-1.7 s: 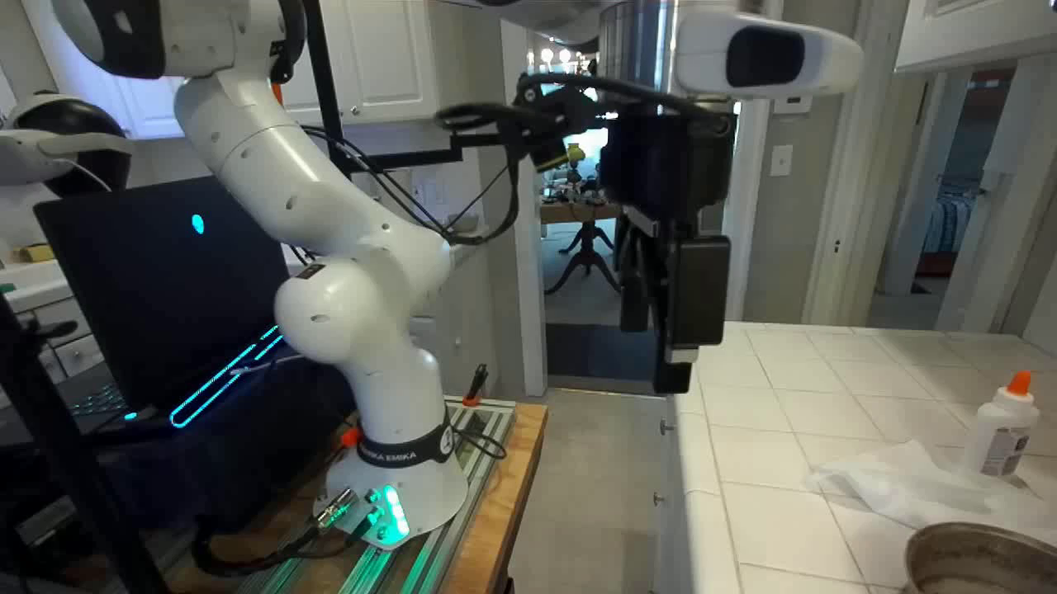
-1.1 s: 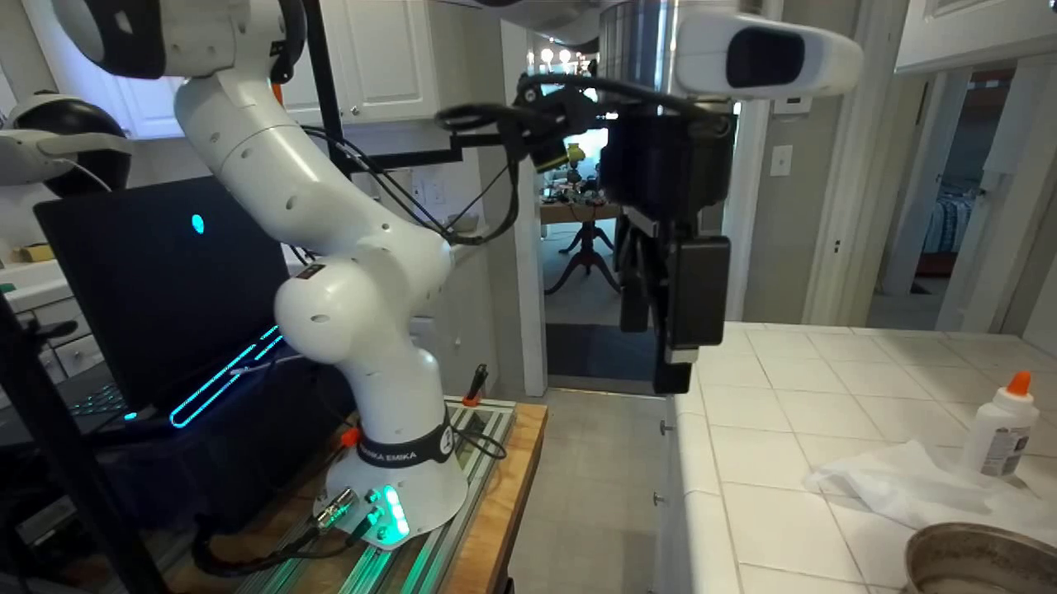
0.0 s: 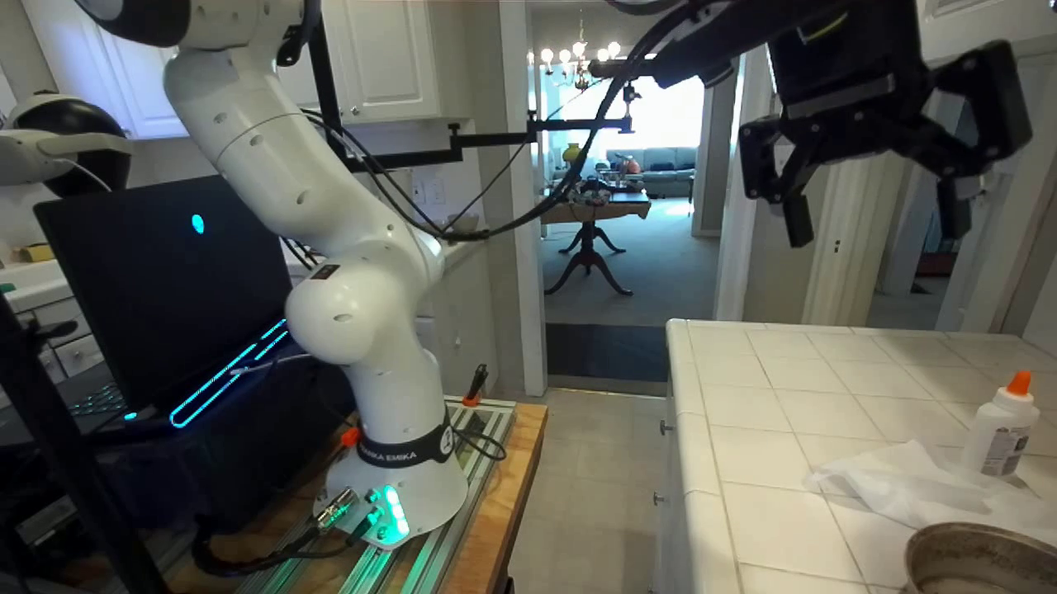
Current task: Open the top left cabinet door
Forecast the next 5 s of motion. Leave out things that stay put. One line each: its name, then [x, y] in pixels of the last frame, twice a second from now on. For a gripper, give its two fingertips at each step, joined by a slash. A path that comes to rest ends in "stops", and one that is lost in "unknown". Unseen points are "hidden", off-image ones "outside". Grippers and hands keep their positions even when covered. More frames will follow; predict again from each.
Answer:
gripper: [956, 236]/[811, 244] [983, 146]/[836, 172] [997, 139]/[849, 164] [1010, 130]/[858, 158] outside/[903, 93] outside/[935, 53] outside/[970, 20] outside/[985, 14] outside/[1003, 5] outside outside

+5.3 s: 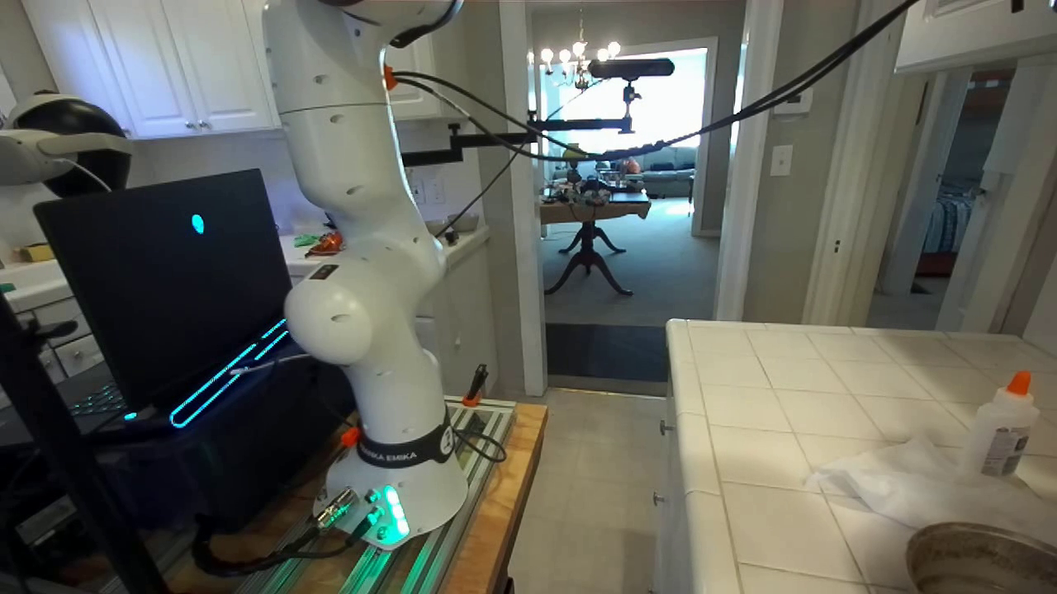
white cabinet door: [974, 28] [974, 28] [974, 28] [974, 28] [974, 28] [973, 28] [963, 29] [946, 30] [927, 31] [906, 31] [893, 33]
gripper: outside/[1025, 4] outside/[1028, 3] outside outside outside outside/[1018, 1] [1040, 37]/[956, 54] [1004, 66]/[926, 79] [961, 83]/[889, 93] [933, 85]/[865, 97] [917, 86]/[851, 101]

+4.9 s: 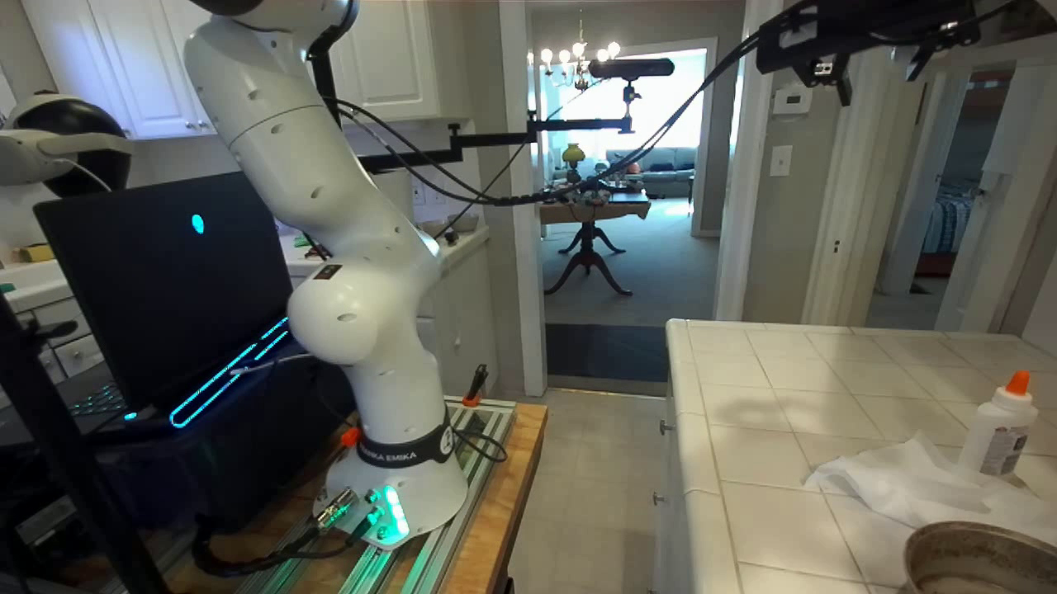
white cabinet door: [893, 33] [889, 33] [878, 34] [866, 35] [844, 36] [819, 38] [807, 39] [806, 40] stops
gripper: [917, 85]/[852, 101] [917, 84]/[851, 101] [913, 84]/[848, 102] [888, 86]/[826, 104] [843, 89]/[787, 106] [782, 89]/[735, 105] [746, 94]/[705, 109] [754, 88]/[699, 107] [751, 92]/[690, 112] [751, 96]/[689, 113] [749, 101]/[688, 114]

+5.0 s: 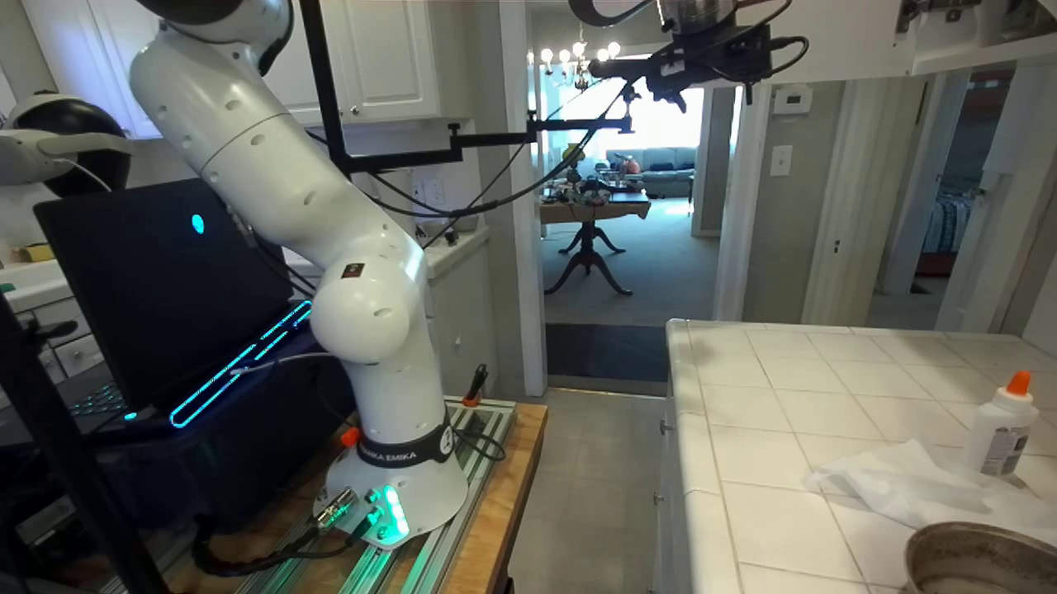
gripper: [749, 101]/[688, 114] [738, 108]/[681, 117] [729, 109]/[676, 116] [727, 111]/[675, 116] [726, 111]/[675, 117] [726, 112]/[675, 118] [728, 112]/[679, 119] [732, 111]/[682, 122] [731, 113]/[681, 122] [773, 104]/[718, 115] [838, 100]/[778, 111]

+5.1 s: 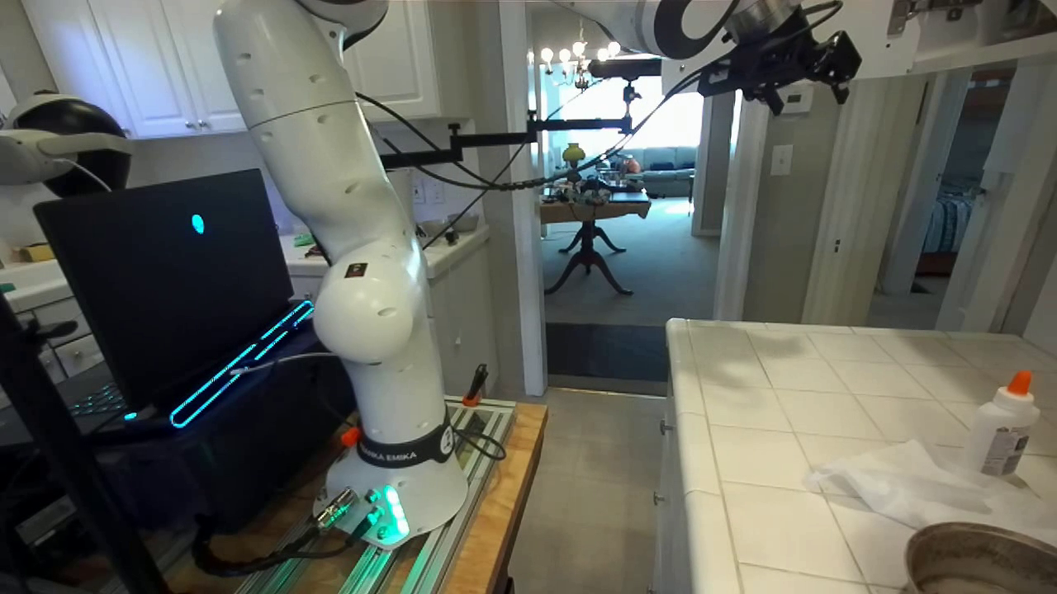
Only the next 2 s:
gripper: [844, 98]/[784, 109] [879, 88]/[823, 98] [851, 87]/[816, 94] [848, 97]/[834, 90] [847, 117]/[852, 93]

